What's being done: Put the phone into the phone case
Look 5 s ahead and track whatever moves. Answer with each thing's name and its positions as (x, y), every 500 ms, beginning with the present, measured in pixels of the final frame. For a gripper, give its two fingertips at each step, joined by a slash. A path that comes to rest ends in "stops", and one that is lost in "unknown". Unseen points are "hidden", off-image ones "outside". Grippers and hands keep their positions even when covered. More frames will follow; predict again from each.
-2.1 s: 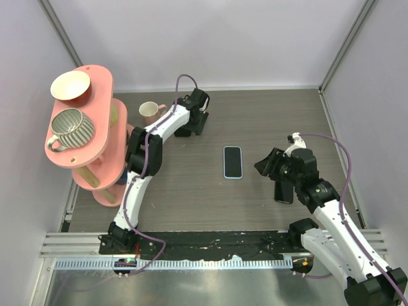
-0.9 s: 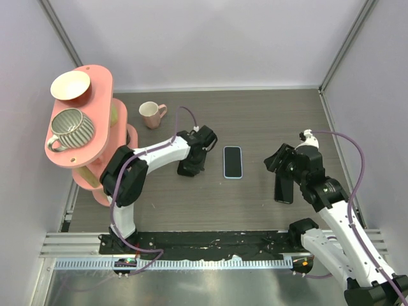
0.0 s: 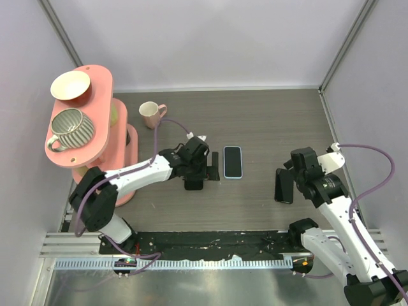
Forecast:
black phone: (284, 185) (284, 185) (284, 185) (280, 185) (279, 176) (279, 167) (278, 159) stops
robot's left gripper: (197, 178)/(218, 178) (192, 146)/(214, 152) (179, 148)/(202, 156) (175, 146)/(198, 154) (175, 146)/(198, 153) (174, 145)/(197, 153) (175, 145)/(198, 154) (177, 146)/(200, 154) (182, 148)/(204, 158) stops
robot's right gripper: (292, 163)/(305, 178) (309, 184)/(309, 184) (299, 201)/(300, 201) (289, 197)/(289, 197) (268, 187)/(268, 187) (264, 175)/(264, 175) (264, 156)/(265, 157) (265, 144)/(286, 142) (272, 162)/(287, 150) (272, 164)/(284, 151) (271, 161)/(282, 152)

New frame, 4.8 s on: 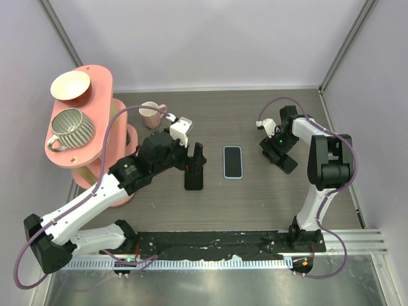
black phone: (280, 159) (269, 158) (262, 160) (261, 165) (260, 168) (245, 170) (228, 178) (211, 183) stops
black phone case: (194, 173) (194, 173) (194, 173) (194, 173) (195, 174) (202, 180) (209, 186) stops
robot's left gripper: (186, 149)/(206, 159) (181, 149)/(202, 156) (181, 160)/(199, 163) (181, 166)/(195, 168) (181, 173)/(190, 174) (193, 184)/(194, 184) (193, 191)/(205, 188) (180, 167)/(193, 165) (174, 168)/(187, 168) stops
robot's right gripper: (272, 163)/(283, 152) (262, 157)/(276, 151) (253, 156)/(269, 155) (252, 163)/(268, 165) (253, 162)/(270, 165) (236, 167)/(252, 170) (219, 172)/(234, 177) (203, 178)/(219, 180) (200, 179)/(217, 179) stops

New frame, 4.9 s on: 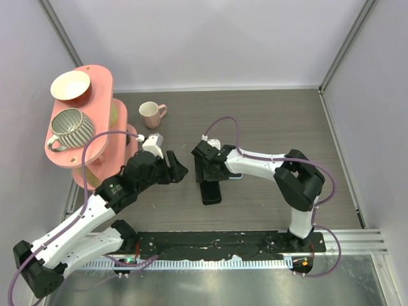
robot's left gripper: (174, 170)/(187, 169) (174, 170)/(187, 169) (174, 169)/(187, 168) (174, 163)/(188, 163) (184, 171)/(196, 170) (189, 182)/(200, 181) (191, 177)/(202, 176) (190, 177)/(200, 177) (189, 179)/(197, 178) (191, 180)/(198, 179) (193, 181)/(198, 180)
robot's right gripper: (201, 181)/(218, 179) (199, 182)/(217, 180) (199, 183)/(218, 180) (198, 180)/(216, 177) (213, 186)/(226, 185) (211, 196)/(223, 195) (208, 198)/(217, 198) (216, 180)/(222, 181) (214, 180)/(219, 181) (210, 183)/(216, 184) (206, 186)/(216, 188)

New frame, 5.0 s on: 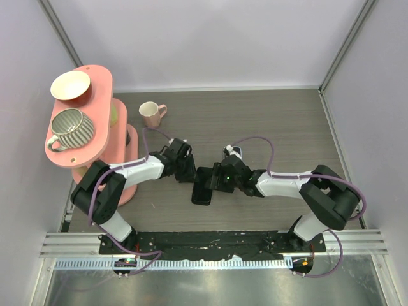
black phone: (203, 186) (204, 187) (205, 188) (206, 192) (207, 192) (207, 192) (208, 192) (208, 193) (208, 194) (212, 194) (215, 195)
black phone case: (203, 186) (204, 187) (205, 188) (206, 192) (207, 193) (207, 193) (208, 193) (208, 193) (208, 194) (212, 194) (215, 195)
robot's left gripper: (193, 181)/(198, 180) (195, 183)/(199, 181) (197, 183)/(200, 181) (196, 188)/(199, 187) (197, 190)/(200, 188) (198, 190)/(201, 188) (199, 190)/(201, 188) (200, 193)/(202, 191) (202, 196)/(204, 194) (206, 190)/(209, 188) (207, 190)/(209, 189)

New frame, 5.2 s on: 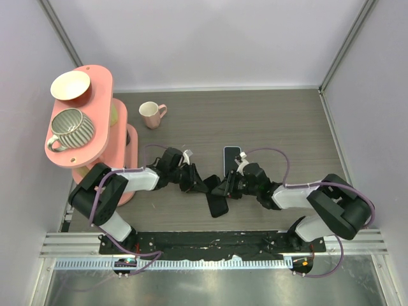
black phone: (216, 196) (217, 196) (223, 179) (227, 163) (224, 163) (223, 164) (219, 168) (219, 170) (219, 173) stops
black phone case: (216, 196) (217, 197) (223, 179) (227, 163) (224, 163) (223, 164) (219, 169) (219, 170) (219, 173) stops
robot's left gripper: (206, 191)/(208, 189) (204, 183)/(209, 181) (202, 159)/(212, 160) (215, 168)/(217, 170) (221, 171)/(220, 171) (219, 174)/(219, 175) (214, 175)/(214, 177) (214, 178)/(215, 180) (215, 180)/(215, 182) stops
robot's right gripper: (212, 192)/(216, 193) (216, 193)/(218, 193) (227, 166)/(228, 165) (227, 160)/(228, 158) (223, 160)/(225, 156) (219, 154)/(224, 150) (214, 144)/(219, 145) (215, 147)/(216, 147) (215, 148)/(216, 148) (216, 157)/(220, 155) (219, 166)/(221, 165)

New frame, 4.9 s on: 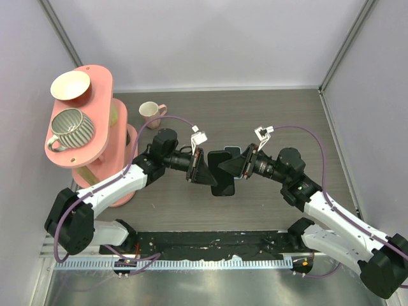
black phone: (221, 173) (222, 180) (222, 186) (223, 187) (224, 187) (223, 182) (223, 175) (222, 171) (221, 174) (220, 177) (219, 178)
black phone case: (221, 173) (222, 180) (222, 186) (223, 187) (224, 187) (223, 182) (223, 176) (222, 171) (221, 174) (220, 177) (219, 178)
robot's left gripper: (217, 181)/(217, 182) (214, 171)/(216, 174) (218, 167)/(218, 169) (219, 169)/(218, 170) (217, 166)/(218, 169) (218, 166)/(218, 168) (216, 174)/(217, 177) (220, 175)/(220, 176) (219, 179)/(219, 180) (218, 182)/(217, 182) (217, 182)/(217, 183)
robot's right gripper: (219, 165)/(221, 164) (221, 173)/(222, 172) (220, 179)/(221, 178) (221, 180)/(221, 179) (223, 180)/(223, 178) (222, 176)/(223, 175) (223, 164)/(223, 163) (222, 162)/(224, 160) (223, 155)/(227, 153) (225, 156)/(226, 156) (225, 158)/(226, 157)

